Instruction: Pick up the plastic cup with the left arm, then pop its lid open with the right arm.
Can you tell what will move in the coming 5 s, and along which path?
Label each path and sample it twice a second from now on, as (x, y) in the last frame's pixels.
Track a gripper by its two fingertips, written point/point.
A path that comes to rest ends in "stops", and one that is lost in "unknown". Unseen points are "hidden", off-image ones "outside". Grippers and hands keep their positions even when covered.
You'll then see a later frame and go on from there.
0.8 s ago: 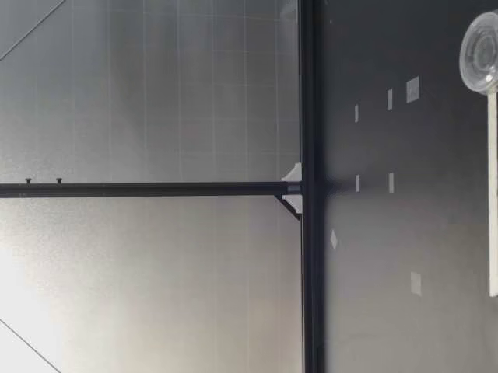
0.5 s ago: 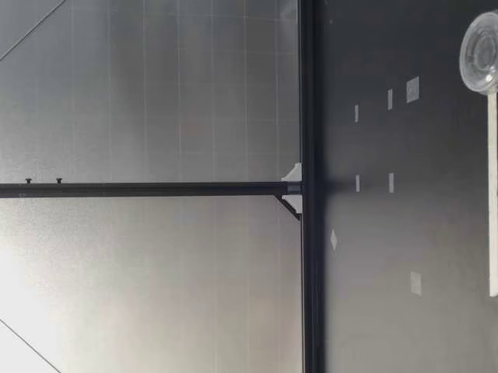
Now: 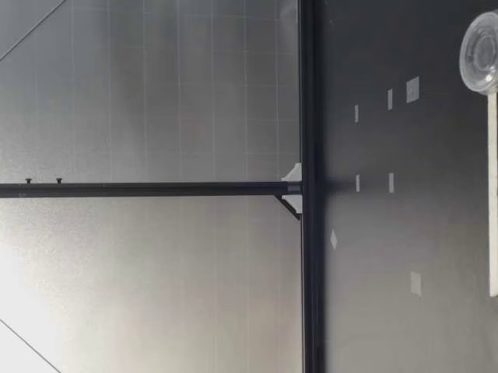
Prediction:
clear plastic cup with lid: (486, 53) (486, 53) (486, 53) (486, 53) (485, 53) (483, 53) (488, 48) (492, 42) (294, 100) (209, 130) (204, 137)
left gripper: outside (270, 266)/(261, 259) (404, 188)/(369, 188) (488, 123)/(448, 128) (496, 86)/(475, 92) (496, 80)/(473, 86) (496, 66)/(480, 74) (496, 53)/(487, 62) (307, 106)/(300, 113) (225, 129)/(220, 137) (219, 131)/(215, 141)
right gripper: outside outside outside (436, 10)/(422, 22) (473, 17)/(459, 28) (494, 20)/(478, 29) (495, 13)/(480, 24) (496, 7)/(482, 19) (371, 4)/(382, 16) (234, 52)/(301, 66) (143, 86)/(239, 107)

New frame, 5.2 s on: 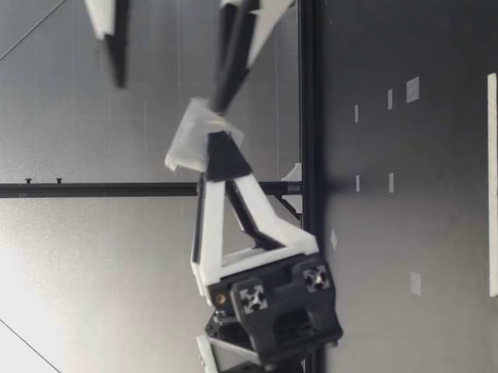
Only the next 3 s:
clear plastic cup with lid: (203, 138) (236, 127) (236, 131) (244, 129) stops
left gripper: (219, 132)/(214, 141) (251, 108)/(243, 120) (250, 113)/(241, 125) (259, 112)/(250, 124) stops
right gripper: (121, 87)/(217, 112) (47, 54)/(44, 63) (122, 47)/(122, 53) (140, 34)/(138, 56) (151, 29)/(148, 57) (159, 31)/(155, 58) (166, 32)/(161, 59)

